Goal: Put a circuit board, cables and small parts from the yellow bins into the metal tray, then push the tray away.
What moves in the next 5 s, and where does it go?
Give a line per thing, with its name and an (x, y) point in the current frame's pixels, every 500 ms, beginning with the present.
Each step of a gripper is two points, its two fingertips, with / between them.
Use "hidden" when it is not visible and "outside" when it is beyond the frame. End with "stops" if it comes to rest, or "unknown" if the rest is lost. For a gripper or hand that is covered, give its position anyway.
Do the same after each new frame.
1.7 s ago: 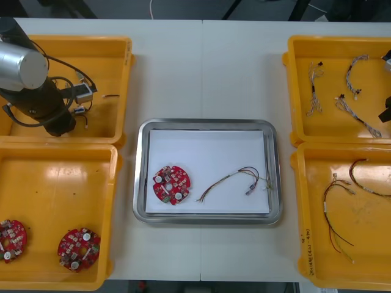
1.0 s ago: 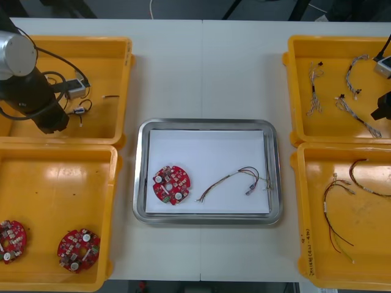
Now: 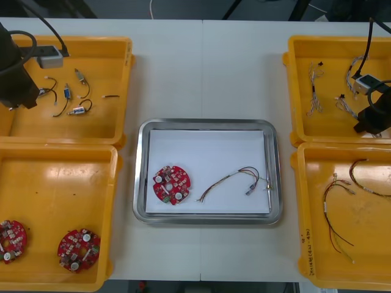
small solenoid with black lead: (24, 102) (68, 98) (110, 102) (142, 128) (160, 141) (167, 147) (172, 150) (176, 152) stops
grey twisted cable: (358, 117) (358, 117) (358, 117) (358, 117) (357, 116) (356, 115) (359, 110) (365, 95) (368, 77) (361, 65) (332, 66)
robot's left gripper: (33, 107)/(30, 102) (55, 95)/(52, 89) (109, 104)/(104, 99) (143, 137)/(138, 133) (163, 146)/(158, 143) (171, 151)/(166, 147) (174, 154)/(165, 148) (177, 156)/(163, 145) (175, 151)/(160, 142) (162, 132)/(144, 124) (133, 117)/(114, 109)
robot's right gripper: (355, 131)/(369, 123) (354, 132)/(367, 124) (354, 130)/(368, 123) (354, 129)/(366, 122) (358, 126)/(358, 125) (355, 127)/(356, 127) (358, 117)/(358, 117) (365, 103)/(365, 103) (370, 81)/(370, 80) (362, 72)/(362, 72) (334, 75)/(335, 75)

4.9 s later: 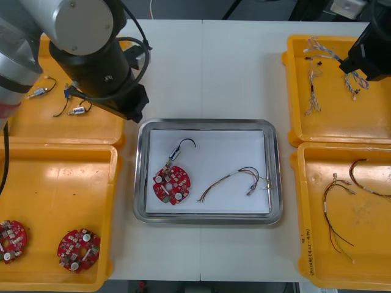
grey twisted cable: (338, 62) (306, 83) (273, 104) (245, 123) (240, 134) (236, 144) (232, 149) (231, 147) stops
robot's left gripper: (139, 121)/(120, 113) (106, 108)/(91, 95) (76, 108)/(67, 93) (63, 105)/(55, 90) (56, 102)/(52, 86) (72, 105)/(67, 90) (82, 113)/(78, 99) (87, 120)/(83, 105) (85, 121)/(81, 106) (84, 122)/(80, 107) (83, 118)/(82, 114)
robot's right gripper: (342, 70)/(343, 69) (310, 100)/(310, 99) (278, 116)/(278, 115) (251, 128)/(252, 128) (238, 143)/(238, 143) (232, 151)/(232, 150) (237, 154)/(237, 153) (236, 157)/(236, 148) (235, 162)/(235, 144) (234, 164)/(232, 145) (238, 160)/(236, 141)

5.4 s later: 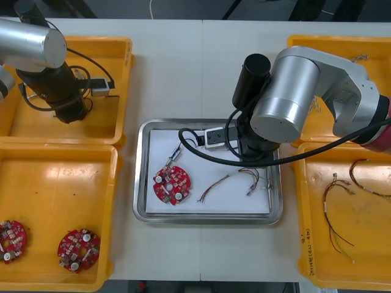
small solenoid with black lead: (80, 110) (80, 106) (84, 94) (98, 90) hidden hidden hidden hidden hidden (192, 153) (192, 153)
robot's left gripper: (84, 119)/(82, 114) (84, 115)/(82, 110) (82, 103)/(81, 98) (95, 96)/(91, 92) (131, 103)/(127, 98) (160, 126)/(155, 122) (180, 145)/(174, 143) (185, 152)/(179, 149) (192, 157)/(175, 150) (193, 155)/(175, 148) (178, 133)/(158, 128)
robot's right gripper: (245, 161)/(243, 142) (263, 153)/(262, 133) (269, 122)/(271, 100) (298, 115)/(303, 91) (347, 103)/(360, 83) (384, 112)/outside outside outside outside outside outside

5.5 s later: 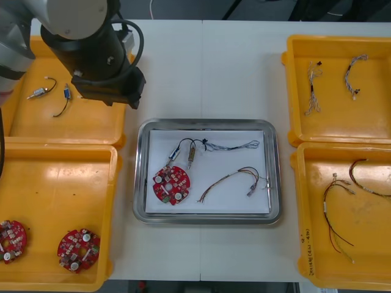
robot's left gripper: (137, 108)/(115, 106) (93, 86)/(70, 83) (51, 88)/(27, 88) (29, 108)/(5, 106) (14, 135)/outside (5, 150)/outside (9, 157)/outside stops
robot's right gripper: outside outside outside outside (351, 151)/(371, 141) (304, 163)/(319, 146) (258, 179)/(266, 157) (241, 197)/(242, 173) (221, 215)/(221, 192) (214, 221)/(214, 198) (212, 230)/(212, 208)

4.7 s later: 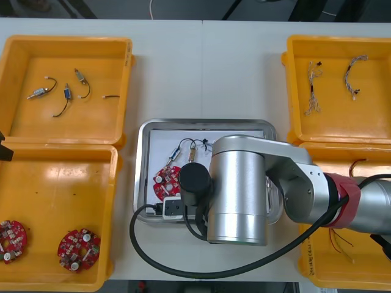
small solenoid with black lead: (176, 152) (176, 152) (176, 152) (176, 152) (177, 150) (176, 146) (175, 136) (176, 124) (178, 109) (177, 93) (183, 74)
small solenoid with black lead: (192, 153) (192, 153) (192, 153) (193, 153) (193, 152) (193, 148) (192, 137) (191, 125) (194, 109) (192, 94) (198, 75)
grey twisted cable: (231, 146) (231, 146) (231, 146) (231, 146) (231, 145) (231, 142) (229, 130) (228, 118) (230, 103) (228, 88) (234, 73)
metal tray with white liner: (208, 172) (208, 172) (208, 172) (208, 171) (208, 170) (207, 166) (206, 153) (206, 140) (208, 123) (206, 106) (209, 87)
round red circuit board: (172, 185) (172, 185) (172, 185) (172, 185) (172, 183) (172, 178) (171, 167) (172, 154) (174, 137) (173, 120) (178, 99)
multicoloured wire harness: hidden (235, 181) (235, 181) (235, 181) (235, 180) (235, 176) (234, 163) (234, 149) (235, 133) (233, 116) (237, 97)
robot's right gripper: (213, 225)/(213, 203) (208, 232)/(208, 211) (206, 238)/(206, 216) (205, 234)/(206, 212) (203, 223)/(203, 216) (202, 220)/(202, 213) (203, 211)/(203, 204) (204, 189)/(204, 183) (205, 171)/(205, 166) (200, 152)/(200, 147) (207, 128)/(207, 124)

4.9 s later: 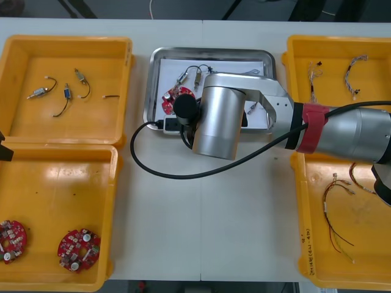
small solenoid with black lead: (184, 76) (179, 66) (181, 57) (185, 50) (185, 47) (184, 45) (184, 44) hidden hidden hidden (184, 44)
small solenoid with black lead: (199, 78) (194, 66) (195, 57) (199, 50) (200, 47) (199, 45) (198, 45) hidden hidden hidden (199, 45)
grey twisted cable: (234, 73) hidden (231, 49) (234, 45) (234, 43) (233, 42) (233, 42) hidden hidden hidden (233, 42)
metal tray with white liner: (210, 90) (206, 78) (207, 68) (211, 61) (211, 58) stops
round red circuit board: (178, 101) (174, 90) (176, 80) (180, 73) (181, 70) stops
multicoloured wire harness: (238, 100) (233, 87) (234, 77) (237, 71) (238, 68) stops
robot's right gripper: (206, 133)/(206, 128) (203, 116)/(203, 111) (205, 106)/(205, 102) (208, 98)/(209, 94) (207, 96)/(208, 92) (204, 95)/(204, 91) (206, 100)/(207, 85) (206, 102)/(208, 83) (200, 114)/(202, 93) (222, 118)/(234, 99) (254, 113)/(275, 103)

